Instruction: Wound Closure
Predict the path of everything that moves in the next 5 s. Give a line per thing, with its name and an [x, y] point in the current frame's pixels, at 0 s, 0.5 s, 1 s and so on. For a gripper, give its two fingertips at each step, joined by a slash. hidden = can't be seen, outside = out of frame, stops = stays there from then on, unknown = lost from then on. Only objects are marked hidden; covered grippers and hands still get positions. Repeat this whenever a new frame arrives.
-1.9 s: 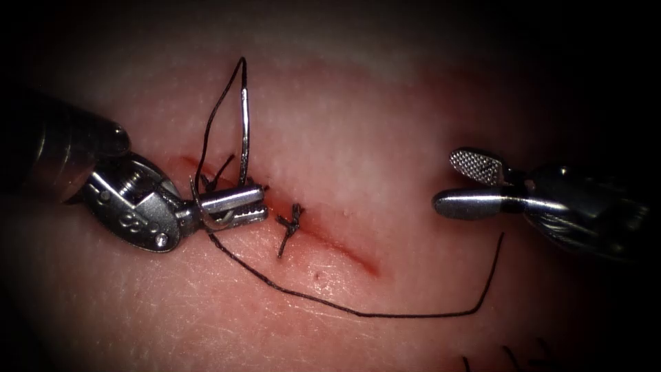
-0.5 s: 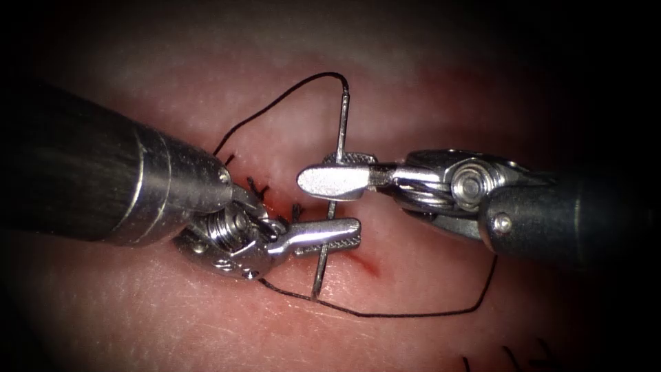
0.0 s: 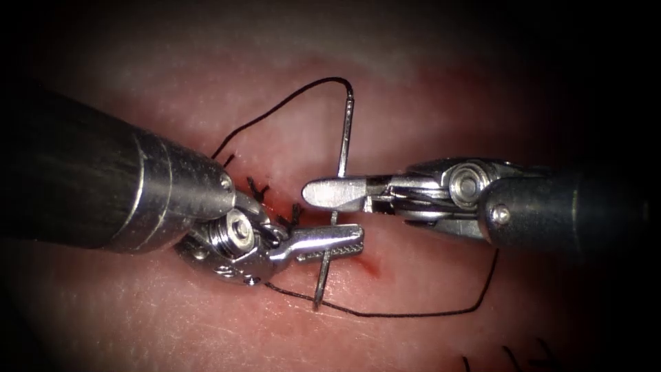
curved suture needle: [336, 207] [370, 193] [416, 184] [401, 165] [384, 162] [367, 159] [354, 163] [347, 176] [348, 193] [349, 188] [353, 181]
black suture thread: [312, 229] [328, 213] [341, 202] [333, 207] [330, 210] [327, 213] [325, 215] [311, 237] [304, 247] [311, 247] [313, 244]
left gripper: [362, 231]/[362, 249] [321, 168]/[344, 270] [335, 222]/[339, 240] [343, 245]/[345, 259] [337, 260]/[338, 273] [330, 274]/[331, 287] [326, 284]/[326, 296] [315, 297]/[315, 311] [313, 302]/[313, 317] [314, 310]/[314, 323] [335, 277]/[335, 291]
right gripper: [303, 192]/[309, 189] [340, 175]/[345, 173] [393, 136]/[399, 124] [382, 109]/[391, 93] [364, 109]/[374, 92] [346, 109]/[356, 91] [334, 116]/[342, 97] [328, 140]/[338, 122] [329, 165]/[340, 147] [331, 158]/[342, 142] [335, 153]/[347, 136]

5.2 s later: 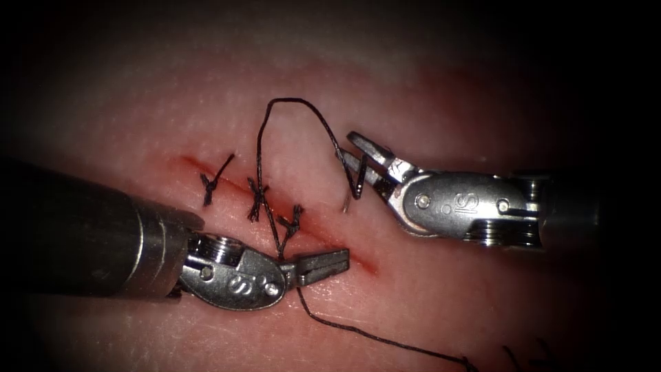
curved suture needle: [355, 179] [360, 177] [354, 181] [348, 186] [348, 183] [351, 183] [367, 192] [365, 192] [357, 198] [353, 204] [330, 258]
black suture thread: [312, 243] [310, 244] [306, 238] [303, 232] [307, 230] [312, 229] [322, 229] [320, 229] [314, 227] [311, 222] [314, 241]
left gripper: [348, 253]/[349, 268] [332, 267]/[332, 278] [322, 273]/[322, 285] [313, 279]/[313, 291] [314, 279]/[314, 292] [313, 280]/[313, 293] [309, 282]/[309, 295] [310, 284]/[310, 296] stops
right gripper: [337, 153]/[349, 135] [342, 147]/[354, 129] [337, 151]/[350, 136] [332, 156]/[345, 143] [328, 158]/[340, 147] [328, 162]/[340, 148] [344, 179]/[362, 135] [344, 173]/[351, 133] [330, 168]/[337, 154] [336, 172]/[341, 165] [307, 227]/[312, 222]

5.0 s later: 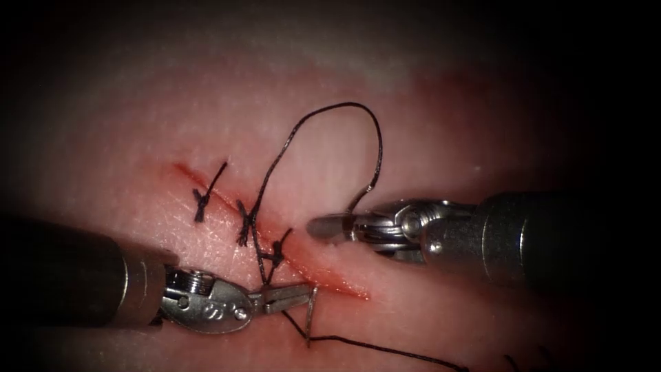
curved suture needle: [330, 258] [328, 249] [332, 236] [337, 226] [325, 247] [321, 258] [328, 249] [334, 246] [337, 248] [325, 264] [297, 300]
black suture thread: [314, 241] [306, 246] [305, 241] [307, 240] [303, 252] [310, 260] [325, 265] [330, 267] [333, 269] [333, 269] [335, 276]
left gripper: [311, 288]/[312, 300] [314, 285]/[314, 298] [314, 285]/[314, 298] [312, 288]/[312, 300] [311, 291]/[310, 304] [308, 283]/[307, 310] [303, 270]/[302, 318] [323, 268]/[320, 330] [333, 287]/[329, 307] [330, 289]/[325, 310] [306, 323]/[295, 338]
right gripper: [307, 227]/[312, 222] [294, 216]/[317, 192] [300, 192]/[326, 157] [320, 171]/[334, 152] [312, 198]/[319, 192] [318, 213]/[328, 198] [346, 202]/[362, 172] [364, 207]/[378, 177] [362, 218]/[376, 187] [363, 227]/[370, 212] [362, 243]/[366, 234]

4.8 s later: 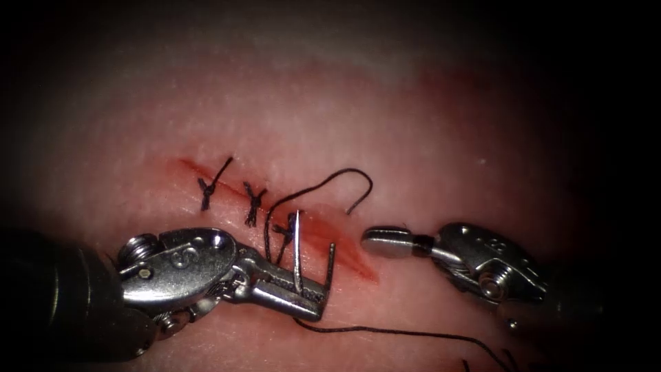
curved suture needle: [314, 275] [273, 338] [289, 225] [238, 26] [261, 119] [311, 219] [330, 222] [343, 226] [353, 229] [389, 234] [403, 258]
black suture thread: [333, 271] [339, 284] [353, 258] [274, 160] [284, 160] [310, 179] [315, 180] [318, 181] [318, 182] stops
left gripper: [325, 293]/[319, 315] [278, 368]/[259, 371] [299, 261]/[289, 301] [260, 45]/[258, 82] [271, 163]/[268, 195] [320, 274]/[319, 300] [340, 282]/[339, 307] [352, 291]/[350, 314] [335, 253]/[334, 348] [321, 274]/[323, 310] [320, 272]/[319, 286]
right gripper: [362, 241]/[366, 231] [364, 247]/[368, 239] [365, 253]/[369, 245] [365, 256]/[369, 247] [359, 226]/[365, 212] [359, 193]/[367, 173] [322, 209]/[337, 193] [299, 205]/[322, 188] [317, 193]/[327, 186] [358, 190]/[364, 180] [368, 197]/[372, 181]

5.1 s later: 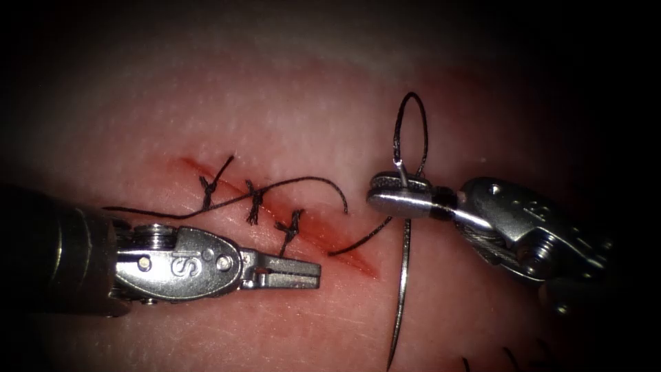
curved suture needle: [404, 263] [396, 271] [388, 278] [376, 275] [371, 235] [361, 210] [341, 220] [323, 231] [321, 237] [332, 236] [350, 224]
black suture thread: [318, 188] [312, 189] [306, 191] [297, 195] [297, 191] [292, 188] [280, 195] [268, 202] [267, 205] [273, 202] [285, 196]
left gripper: [320, 270]/[318, 283] [325, 261]/[322, 271] [330, 252]/[326, 260] [330, 252]/[325, 259] [326, 251]/[314, 264] [323, 246]/[309, 271] [320, 244]/[308, 275] [318, 244]/[307, 278] [320, 235]/[305, 281] [322, 246]/[304, 299] [318, 304]/[310, 330]
right gripper: [368, 199]/[372, 182] [359, 203]/[364, 185] [351, 207]/[357, 188] [339, 211]/[345, 188] [342, 176]/[350, 154] [338, 160]/[347, 137] [318, 175]/[327, 151] [299, 189]/[309, 166] [297, 201]/[308, 179] [310, 204]/[323, 185] [335, 187]/[347, 168]

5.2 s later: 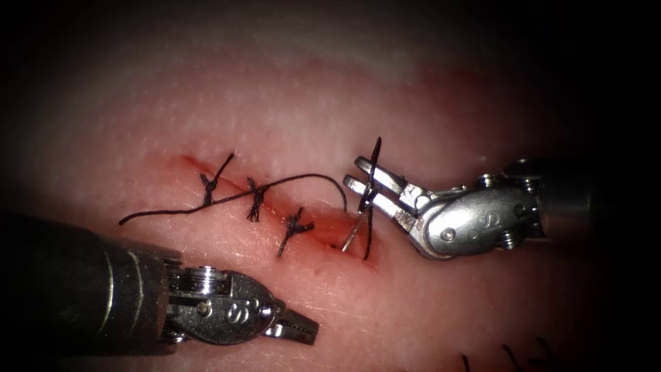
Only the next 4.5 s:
curved suture needle: [357, 219] [356, 215] [353, 214] [351, 212] [353, 209] [358, 207] [358, 205] [356, 206] [351, 209] [337, 229]
black suture thread: [290, 193] [294, 191] [294, 192] [293, 191] [296, 190] [298, 188] [301, 184] [299, 185] [295, 188] [286, 199]
left gripper: [317, 328]/[312, 343] [298, 306]/[295, 319] [289, 298]/[287, 310] [290, 304]/[288, 318] [298, 313]/[295, 328] [301, 317]/[299, 330] [305, 314]/[303, 328] [306, 314]/[303, 327] [304, 315]/[302, 329] [299, 323]/[297, 336]
right gripper: [345, 180]/[356, 161] [347, 165]/[358, 147] [343, 162]/[354, 145] [339, 159]/[351, 144] [340, 153]/[350, 139] [345, 146]/[357, 133] [344, 140]/[358, 127] [341, 143]/[354, 133] [337, 152]/[348, 146] [316, 174]/[325, 170]

